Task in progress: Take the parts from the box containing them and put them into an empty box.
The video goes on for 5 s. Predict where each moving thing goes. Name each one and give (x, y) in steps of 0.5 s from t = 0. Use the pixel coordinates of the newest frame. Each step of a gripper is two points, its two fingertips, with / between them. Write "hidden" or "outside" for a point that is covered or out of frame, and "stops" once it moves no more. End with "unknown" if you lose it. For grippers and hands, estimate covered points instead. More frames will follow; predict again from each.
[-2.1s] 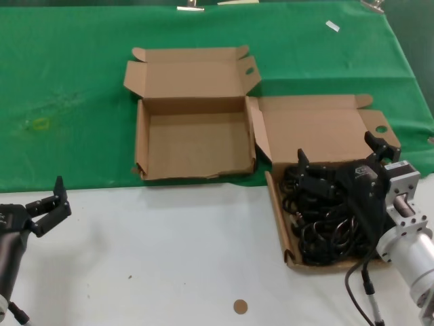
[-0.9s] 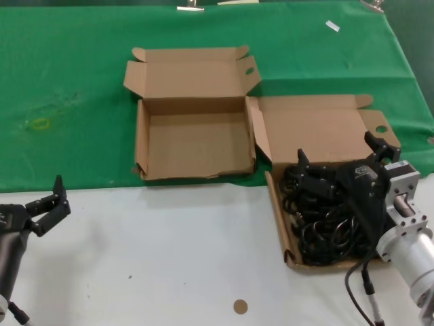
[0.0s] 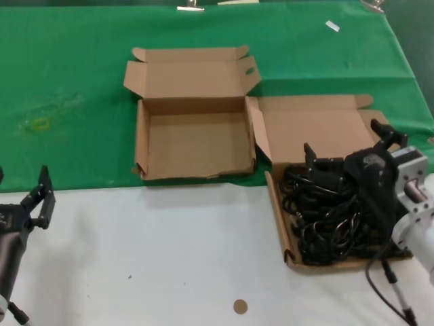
bundled black power cord: (337, 223) (337, 223) (337, 223) (337, 223) (337, 223) (337, 223) (339, 221) (333, 209) (314, 184) (295, 160) (237, 137)
robot's left gripper: (3, 173)/(47, 171) (16, 170)/(36, 169) (23, 169)/(29, 168) stops
robot's right gripper: (309, 148)/(373, 124) (314, 155)/(369, 112) (332, 183)/(363, 119) (371, 227)/(369, 155) (390, 246)/(370, 178) (370, 237)/(350, 181) (365, 231)/(352, 198) (362, 220)/(356, 204) (358, 199)/(355, 192) (324, 157)/(322, 150) (258, 136)/(256, 129)

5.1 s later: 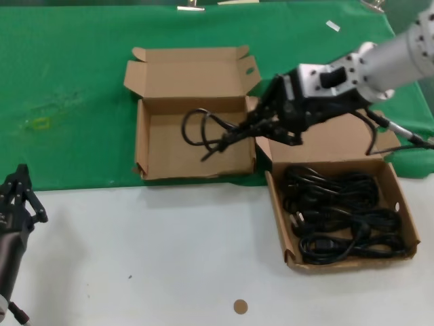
bundled black power cord: (223, 132) (207, 117) (191, 102) (192, 125) (192, 139) stops
robot's left gripper: (24, 169)/(29, 168) (24, 169)/(29, 168) (24, 169)/(29, 168) (24, 169)/(29, 168) (22, 169)/(30, 168) (16, 170)/(35, 169) outside/(49, 171) outside/(53, 173) outside/(59, 176) stops
robot's right gripper: (247, 132)/(245, 125) (219, 111)/(218, 105) (211, 100)/(210, 94) (209, 97)/(207, 83) (206, 110)/(203, 74) (188, 129)/(197, 75) (190, 137)/(219, 81) (215, 140)/(261, 95) (262, 146)/(320, 117) (302, 153)/(366, 136) (302, 154)/(367, 137)

